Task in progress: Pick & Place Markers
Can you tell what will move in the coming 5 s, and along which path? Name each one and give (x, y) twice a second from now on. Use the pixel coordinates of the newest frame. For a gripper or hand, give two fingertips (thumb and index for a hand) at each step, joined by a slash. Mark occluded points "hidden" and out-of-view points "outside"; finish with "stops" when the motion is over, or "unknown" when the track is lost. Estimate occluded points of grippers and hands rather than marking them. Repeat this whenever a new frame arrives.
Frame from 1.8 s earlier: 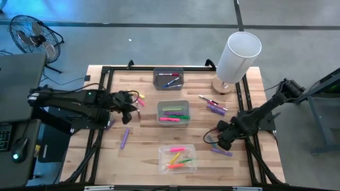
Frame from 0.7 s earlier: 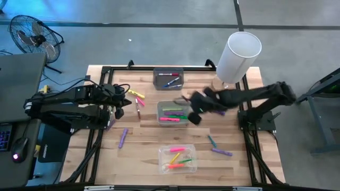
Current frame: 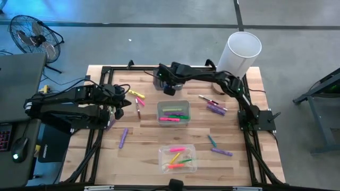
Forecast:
yellow highlighter: (137, 94) (137, 94) (137, 94) (137, 94) (136, 93) (139, 88) (152, 91) (172, 112) (169, 121) stops
robot's left gripper: (131, 103)/(131, 103) (132, 96)/(133, 101) (136, 90)/(137, 95) (132, 90)/(133, 94) (132, 92)/(132, 96) (130, 90)/(130, 91) (154, 95)/(155, 97) (168, 110)/(169, 113) (167, 111)/(169, 115) (152, 116)/(152, 116) (141, 124)/(141, 124)
robot's right gripper: (170, 80)/(170, 79) (172, 79)/(173, 77) (183, 101)/(184, 101) (198, 116)/(198, 116) (198, 119)/(198, 119) (202, 126)/(202, 126) (213, 139)/(213, 139) (218, 147)/(218, 147) (220, 151)/(220, 151) (219, 154)/(219, 154) (224, 154)/(224, 154)

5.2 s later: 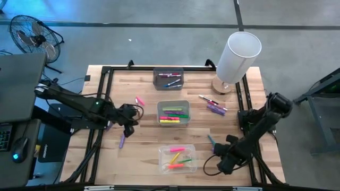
purple highlighter: (222, 152) hidden hidden hidden hidden hidden hidden (169, 120) stops
robot's left gripper: (138, 123)/(138, 123) (130, 119)/(130, 119) (123, 116)/(123, 116) (127, 121)/(127, 121) (130, 119)/(132, 123) (138, 104)/(141, 110) (141, 95)/(140, 101) (142, 97)/(140, 102) (142, 100)/(142, 100) (144, 92)/(144, 93) (157, 113)/(158, 114)
robot's right gripper: (225, 155)/(225, 153) (224, 155)/(225, 153) (218, 148)/(219, 147) (185, 112)/(186, 110) (176, 115)/(176, 112) (179, 113)/(179, 110) (200, 115)/(200, 115) (207, 115)/(207, 115) (205, 117)/(205, 117) (207, 122)/(207, 122) (209, 136)/(209, 136)

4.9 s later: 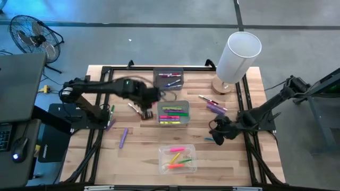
white and brown pen: (135, 110) (138, 107) (141, 104) (144, 100) (147, 97) (149, 93) (151, 89) stops
purple highlighter: (123, 138) (123, 138) (123, 138) (123, 138) (123, 138) (123, 138) (123, 138) (124, 137) hidden hidden (172, 117)
robot's left gripper: (150, 105)/(150, 106) (174, 138)/(174, 139) (176, 153)/(177, 157) (169, 141)/(171, 148) (150, 122)/(153, 128) (129, 126)/(133, 129) (123, 131)/(128, 133) (126, 131)/(128, 132) (139, 124)/(140, 125) (169, 108)/(170, 110) (176, 112)/(177, 117)
robot's right gripper: (209, 133)/(209, 133) (211, 141)/(211, 141) (213, 145)/(213, 145) (213, 145)/(213, 145) (212, 144)/(212, 144) (210, 142)/(210, 142) (206, 136)/(206, 136) (202, 130)/(202, 130) stops

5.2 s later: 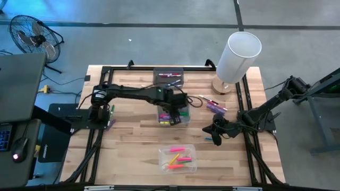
teal marker: (212, 139) hidden hidden hidden hidden hidden hidden hidden (185, 161) stops
robot's left gripper: (176, 109)/(177, 113) (154, 107)/(154, 107) (137, 117)/(137, 117) (134, 122)/(134, 122) (135, 122)/(135, 122) (135, 123)/(135, 123) (137, 125)/(137, 125) (139, 125)/(139, 125) (139, 125)/(140, 125) (139, 120)/(142, 124) (123, 109)/(127, 111)
robot's right gripper: (202, 130)/(202, 130) (200, 122)/(200, 122) (209, 127)/(209, 127) (212, 140)/(213, 136) (212, 138)/(213, 137) (210, 138)/(210, 137) (186, 151)/(187, 150) (184, 161)/(185, 156) (199, 150)/(199, 147) (203, 144)/(203, 144) (204, 139)/(204, 139)

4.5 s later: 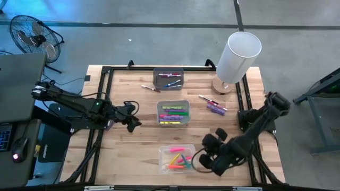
white and green pen: (110, 116) (110, 116) (110, 116) (110, 116) (114, 116) (121, 115) (137, 99) (155, 72) (166, 71) (169, 77) (169, 77)
small purple marker: (110, 125) (110, 125) (110, 125) (110, 125) (115, 125) (120, 126) stops
human hand: outside outside outside outside outside outside outside (146, 187)/(152, 179) (153, 187)/(158, 178) outside outside
robot's left gripper: (139, 120)/(142, 124) (123, 109)/(127, 111) (113, 106)/(118, 109) (110, 108)/(115, 110) (115, 113)/(119, 115) (122, 110)/(123, 110) (139, 94)/(140, 95) (157, 64)/(158, 65) (170, 67)/(170, 69) (167, 69)/(168, 71) (162, 86)/(163, 86)
robot's right gripper: (203, 144)/(203, 144) (204, 139)/(204, 139) (204, 125)/(204, 125) (204, 124)/(204, 124) (206, 127)/(206, 126) (207, 126)/(207, 126) (209, 122)/(209, 122) (208, 111)/(208, 111) (207, 108)/(208, 108) (207, 109)/(207, 109) (207, 111)/(207, 111)

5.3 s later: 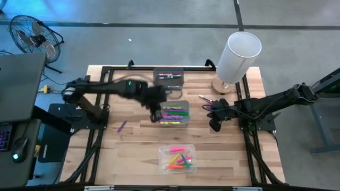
purple highlighter: hidden hidden (216, 109) (216, 111) (216, 113) (217, 115) hidden hidden hidden (177, 114) (177, 114)
small purple marker: hidden hidden (218, 112) (217, 116) (216, 120) (215, 124) (215, 125) (215, 125) (215, 125) (215, 125) hidden
robot's left gripper: (161, 108)/(161, 108) (149, 128)/(149, 128) (141, 124)/(141, 124) (139, 124)/(139, 124) (139, 124)/(139, 124) (139, 124)/(139, 124) (139, 123)/(139, 123) (131, 117)/(134, 122) (126, 114)/(129, 120) (120, 120)/(125, 126) (119, 126)/(124, 131)
robot's right gripper: (207, 116)/(207, 115) (208, 116)/(208, 116) (213, 114)/(214, 113) (209, 108)/(212, 105) (211, 113)/(214, 109) (211, 113)/(212, 112) (206, 103)/(207, 102) (169, 107)/(170, 105) (170, 115)/(172, 111) (191, 115)/(194, 111) (202, 131)/(205, 127)

